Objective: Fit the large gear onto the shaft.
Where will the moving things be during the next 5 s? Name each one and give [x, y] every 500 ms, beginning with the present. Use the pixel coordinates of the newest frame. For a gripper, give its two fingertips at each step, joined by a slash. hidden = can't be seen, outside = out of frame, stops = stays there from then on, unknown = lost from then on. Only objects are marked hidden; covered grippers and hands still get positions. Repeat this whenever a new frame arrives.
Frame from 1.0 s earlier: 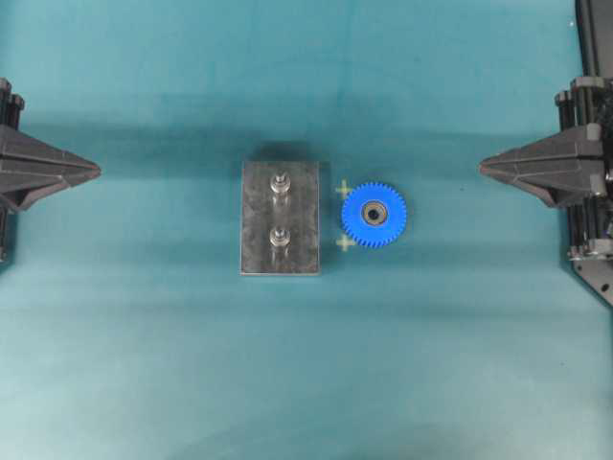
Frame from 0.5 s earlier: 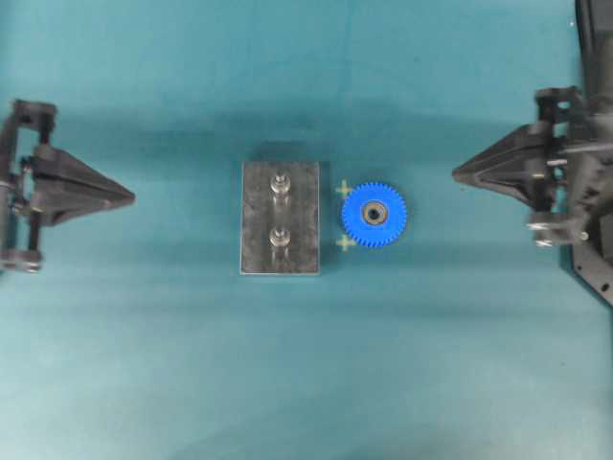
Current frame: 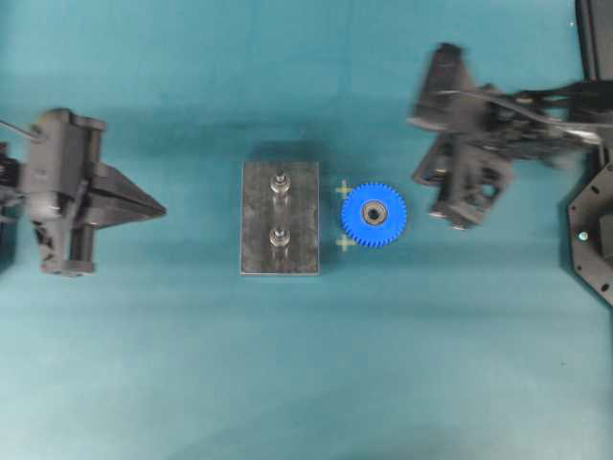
large blue gear: [374, 215] [374, 215] [374, 215] [374, 215] [374, 215] [374, 215] [373, 213] [352, 199] [305, 176] [280, 169] [280, 169]
left gripper: [167, 209]/[167, 213] [183, 212]/[183, 216] [183, 212]/[183, 216] [184, 213]/[184, 217] [189, 215]/[189, 219] [192, 215]/[192, 219] [195, 215]/[195, 219] stops
right gripper: [414, 175]/[414, 179] [395, 178]/[389, 202] [380, 188]/[374, 214] [378, 189]/[372, 215] [378, 189]/[373, 215] [378, 190]/[373, 215] [378, 190]/[373, 213] [357, 175]/[352, 199] [310, 153]/[305, 176] [284, 146]/[280, 170] [284, 146]/[280, 170]

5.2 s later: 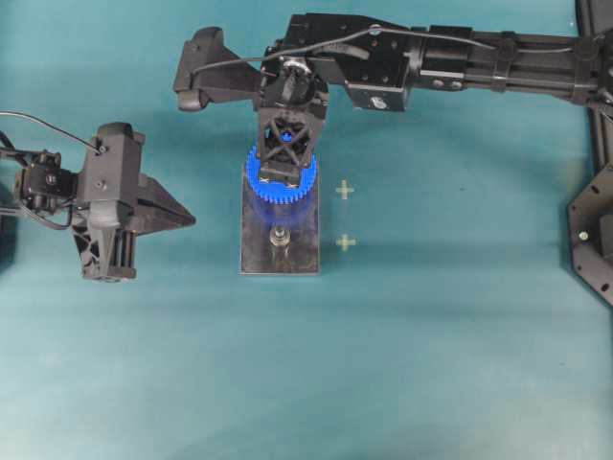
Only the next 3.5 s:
right gripper: [284, 147]/[281, 171] [284, 152]/[281, 175] [283, 151]/[280, 174] [282, 150]/[279, 174] [283, 156]/[280, 181] [285, 157]/[282, 183] [285, 167]/[282, 191] [285, 169]/[282, 193]

